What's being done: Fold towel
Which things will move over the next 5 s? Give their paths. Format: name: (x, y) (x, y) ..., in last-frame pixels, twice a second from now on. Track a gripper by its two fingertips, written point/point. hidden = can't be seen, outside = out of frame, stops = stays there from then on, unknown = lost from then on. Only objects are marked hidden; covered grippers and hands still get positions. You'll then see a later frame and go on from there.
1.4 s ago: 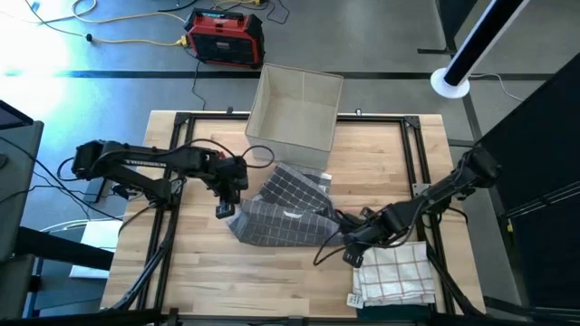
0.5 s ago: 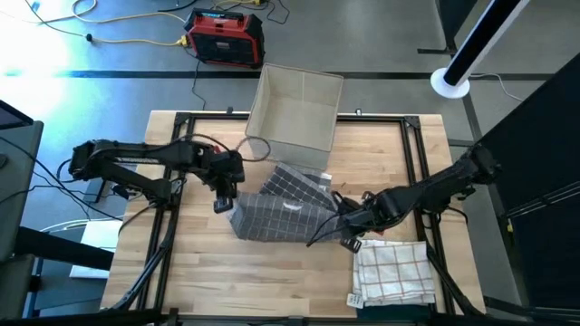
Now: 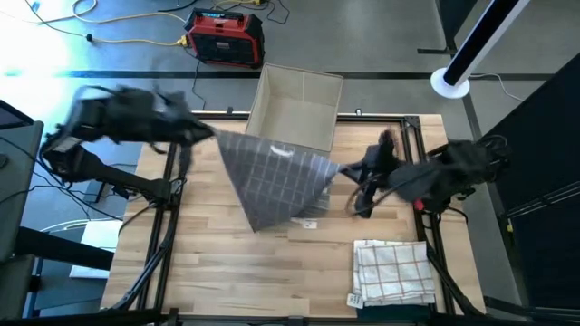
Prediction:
gray checked towel: (274, 175) (266, 184) (257, 192) (249, 201) (256, 224) (263, 246) (289, 223) (290, 215) (290, 211) (287, 204) (278, 187)
left gripper: (215, 135)/(217, 131) (175, 135)/(177, 131) (135, 135)/(137, 131) (95, 135)/(98, 130) (96, 153)/(98, 149) (96, 172)/(99, 168) (174, 149)/(175, 145) (207, 134)/(208, 131) (217, 134)/(218, 131) (221, 124)/(222, 120) (198, 107)/(199, 104)
right gripper: (341, 170)/(340, 167) (355, 190)/(354, 187) (370, 211)/(369, 206) (384, 231)/(383, 226) (415, 247)/(415, 242) (446, 263)/(447, 258) (382, 153)/(383, 150) (355, 145)/(356, 141) (345, 135)/(345, 131) (342, 126)/(342, 122) (351, 121)/(351, 118)

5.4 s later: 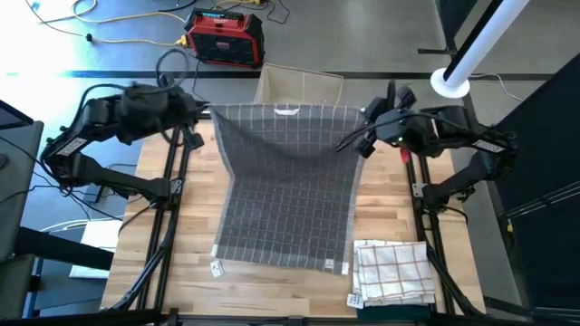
gray checked towel: (285, 187) (289, 201) (291, 213) (291, 216) (293, 217) (292, 220) stops
left gripper: (209, 109)/(210, 105) (218, 139)/(219, 135) (226, 163)/(227, 160) (231, 181)/(233, 178) (231, 206)/(234, 204) (230, 222)/(234, 220) (230, 228)/(233, 226) (224, 230)/(235, 226) (251, 211)/(264, 207) (243, 209)/(255, 201) (238, 210)/(249, 203)
right gripper: (362, 114)/(362, 110) (359, 140)/(359, 136) (353, 172)/(353, 168) (345, 212)/(345, 208) (343, 243)/(343, 239) (344, 254)/(344, 250) (345, 258)/(345, 254) (349, 257)/(345, 248) (340, 232)/(337, 220) (339, 222)/(336, 211) (339, 222)/(337, 212)

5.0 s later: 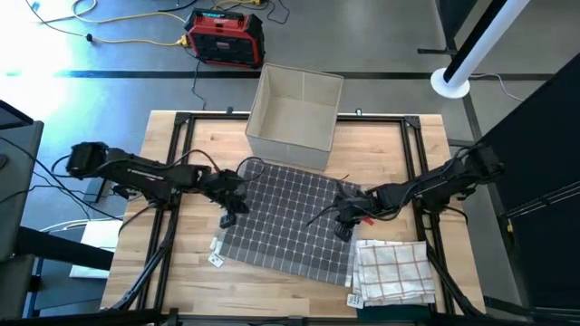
gray checked towel: (291, 222) (288, 224) (281, 225) (281, 225) (281, 225) (281, 224) (282, 223) (282, 221) (281, 217) (281, 214) (283, 209)
left gripper: (238, 210)/(249, 203) (240, 220)/(244, 217) (233, 220)/(237, 217) (237, 218)/(242, 215) (238, 216)/(244, 213) (233, 204)/(240, 199) (229, 192)/(236, 186) (229, 185)/(237, 178) (232, 180)/(241, 174) (235, 175)/(244, 170) (236, 174)/(243, 170)
right gripper: (339, 222)/(337, 212) (340, 208)/(338, 204) (333, 206)/(331, 201) (341, 193)/(338, 182) (343, 183)/(340, 172) (342, 184)/(340, 175) (342, 184)/(340, 179) (342, 183)/(340, 179) (343, 181)/(341, 177) stops

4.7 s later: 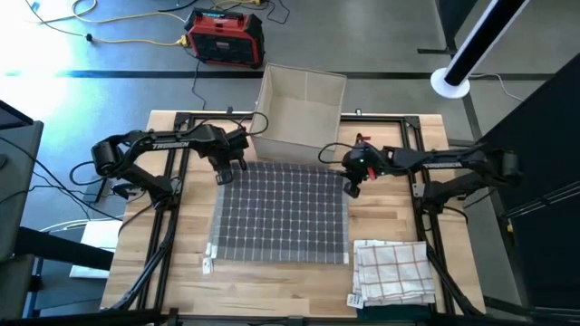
gray checked towel: (281, 213) (285, 207) (288, 201) (290, 199) (291, 197) (295, 202) (295, 209) stops
left gripper: (237, 173)/(246, 168) (235, 174)/(241, 171) (234, 176)/(237, 173) (233, 177)/(236, 174) (233, 173)/(236, 170) (230, 172)/(233, 169) (234, 191)/(237, 188) (236, 212)/(239, 209) (235, 225)/(238, 222) (235, 226)/(239, 223) (244, 214)/(248, 211)
right gripper: (343, 177)/(343, 174) (346, 178)/(346, 174) (350, 178)/(349, 175) (351, 179)/(350, 176) (344, 172)/(343, 168) (362, 175)/(362, 171) (357, 196)/(357, 192) (359, 213)/(358, 209) (357, 224)/(356, 221) (356, 225)/(355, 221) (348, 214)/(347, 209)

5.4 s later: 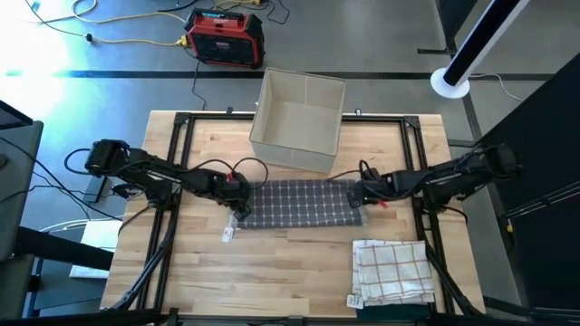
gray checked towel: (297, 204) (298, 204) (299, 205) (304, 206) (309, 203) (286, 206) (280, 206) (276, 206) (275, 206) (276, 206) (282, 214)
left gripper: (246, 209)/(249, 206) (240, 211)/(244, 208) (235, 214)/(239, 210) (232, 216)/(237, 212) (248, 209)/(252, 206) (255, 208)/(258, 205) (255, 208)/(258, 205) (253, 208)/(256, 205) (244, 206)/(249, 198) (249, 211)/(253, 207) (245, 215)/(250, 210)
right gripper: (350, 200)/(348, 196) (348, 200)/(346, 196) (347, 200)/(345, 196) (350, 198)/(348, 194) (343, 188)/(341, 185) (290, 198)/(288, 195) (267, 198)/(266, 194) (262, 197)/(260, 192) (305, 197)/(302, 186) (300, 212)/(299, 203) (312, 220)/(310, 214)

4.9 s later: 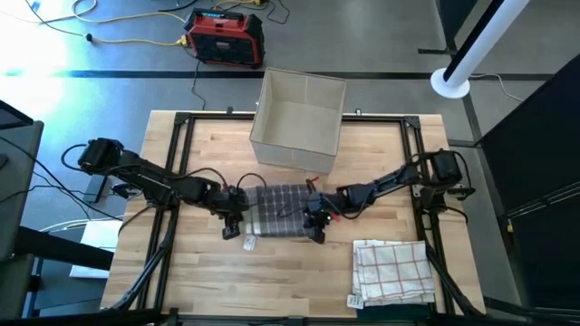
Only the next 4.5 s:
gray checked towel: (279, 211) (295, 226) (295, 226) (295, 226) (295, 226) (300, 231) (324, 251) (349, 272) (369, 287) (381, 293)
left gripper: (245, 216)/(248, 213) (248, 208)/(255, 199) (271, 202)/(280, 194) (258, 202)/(266, 193) (244, 202)/(252, 193) (234, 201)/(241, 192) (236, 197)/(242, 189) (237, 193)/(244, 186) (240, 190)/(247, 183) (243, 188)/(249, 181)
right gripper: (305, 220)/(304, 216) (336, 221)/(333, 210) (356, 199)/(353, 190) (338, 204)/(334, 196) (319, 209)/(315, 201) (309, 217)/(304, 210) (331, 237)/(327, 232) (353, 258)/(349, 254) (370, 274)/(366, 271) (379, 283)/(376, 281)

